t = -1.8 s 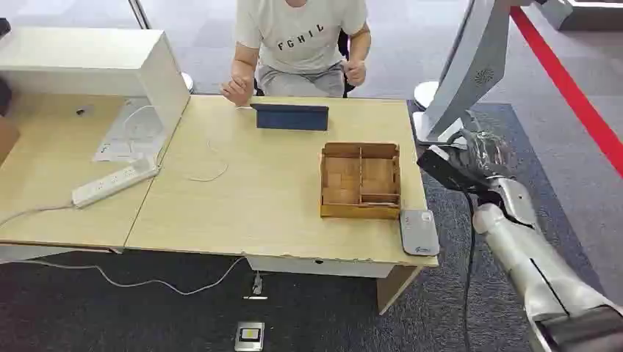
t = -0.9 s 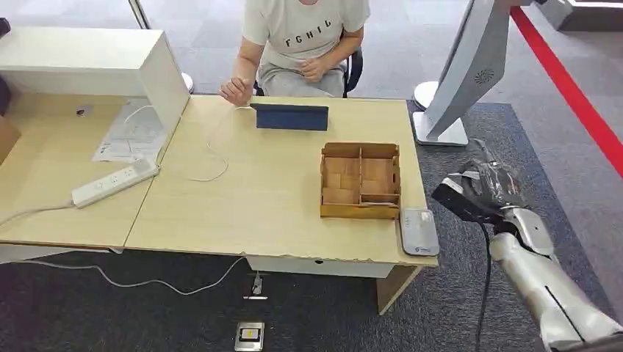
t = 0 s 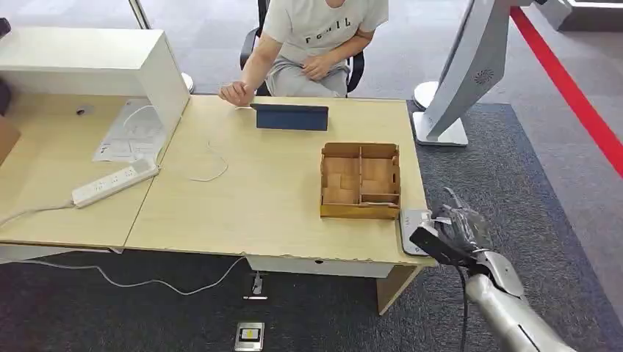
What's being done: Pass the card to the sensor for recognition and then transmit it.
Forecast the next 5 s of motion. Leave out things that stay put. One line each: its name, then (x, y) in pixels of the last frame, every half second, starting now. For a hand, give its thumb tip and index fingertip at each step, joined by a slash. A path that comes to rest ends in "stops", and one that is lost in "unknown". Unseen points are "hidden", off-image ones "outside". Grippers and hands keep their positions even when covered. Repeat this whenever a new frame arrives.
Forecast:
white ID card: (441, 222) (441, 229) (439, 218) (415, 176) (392, 134) (375, 110) (374, 107) (361, 104) (351, 108) stops
robot hand: (443, 224)/(438, 215) (444, 231)/(441, 222) (441, 220)/(435, 211) (416, 179)/(410, 170) (392, 139)/(385, 129) (374, 116)/(368, 106) (371, 128)/(369, 100) (370, 138)/(372, 83) (479, 121)/(487, 76) outside outside
human hand on the right: (304, 64)/(302, 72) (303, 66)/(301, 73) (304, 66)/(302, 73) (327, 77)/(330, 82) (349, 88)/(359, 92) (363, 94)/(374, 100) (369, 98)/(378, 102) (361, 95)/(367, 100) (343, 97)/(354, 106) (345, 108)/(352, 120) (345, 109)/(352, 122)

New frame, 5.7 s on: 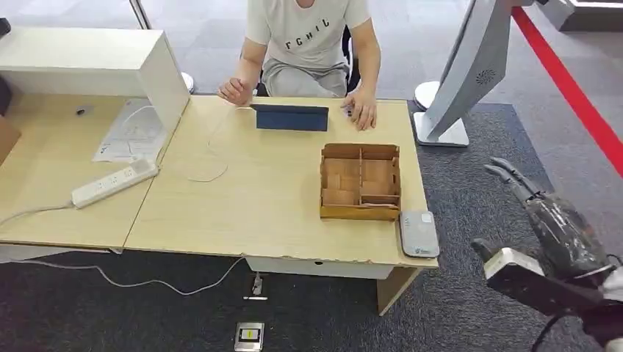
robot hand: (476, 243)/(485, 166) (442, 236)/(449, 170) (408, 228)/(414, 173) (381, 221)/(387, 173) (365, 215)/(373, 167) (363, 210)/(372, 168) (369, 209)/(376, 170) (371, 210)/(378, 171) (374, 210)/(380, 172) (376, 207)/(378, 180) (378, 203)/(377, 191)
human hand on the right: (343, 105)/(352, 121) (343, 107)/(352, 122) (343, 109)/(351, 124) (342, 110)/(350, 126) (339, 111)/(350, 127) (338, 109)/(349, 125) (338, 105)/(348, 120) (336, 100)/(348, 114) (335, 94)/(348, 108) stops

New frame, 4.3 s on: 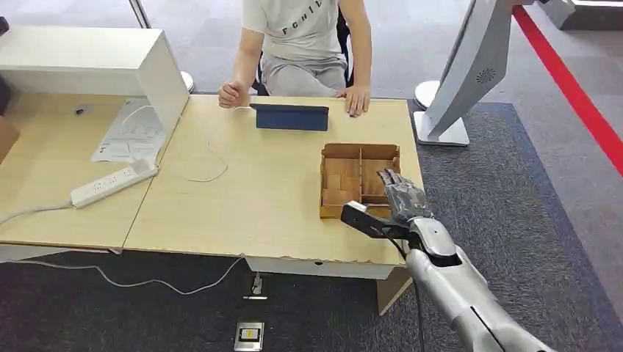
tan printed card: (379, 204) (379, 202) (377, 199) (372, 198) (368, 199) (374, 184) hidden hidden (368, 101) (360, 103) (346, 94)
robot hand: (373, 209)/(378, 173) (380, 204)/(379, 191) (376, 202)/(376, 191) (372, 202)/(371, 191) (369, 203)/(366, 192) (374, 189)/(368, 179) (375, 162)/(368, 155) (374, 127)/(367, 122) (371, 110)/(365, 102) (364, 111)/(358, 102) (354, 133)/(349, 90)
human hand on the right: (337, 95)/(348, 111) (334, 94)/(342, 106) (335, 95)/(345, 110) (335, 95)/(345, 110) (334, 95)/(346, 110) (334, 96)/(347, 108) (335, 91)/(348, 101) (338, 82)/(349, 91) (347, 81)/(358, 89) (351, 93)/(360, 96) (347, 84)/(355, 86)

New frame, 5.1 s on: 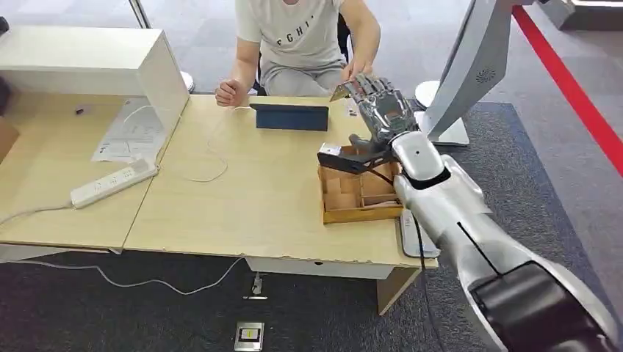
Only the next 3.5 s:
tan printed card: (343, 91) (353, 103) (354, 119) (351, 120) (351, 120) hidden hidden hidden
robot hand: (351, 138)/(347, 87) (521, 124)/(531, 75) outside outside outside outside outside outside
human hand on the left: (237, 90)/(232, 92) (240, 90)/(236, 92) (239, 92)/(235, 95) (239, 92)/(235, 95) (250, 92)/(245, 94) (254, 94)/(248, 98) (258, 95)/(251, 101) (260, 96)/(253, 103)
human hand on the right: (346, 81)/(353, 83) (349, 96)/(356, 101) (344, 106)/(350, 116) (341, 108)/(348, 117) (343, 112)/(349, 118) (343, 114)/(349, 122) (343, 117)/(349, 126) (344, 119)/(349, 128)

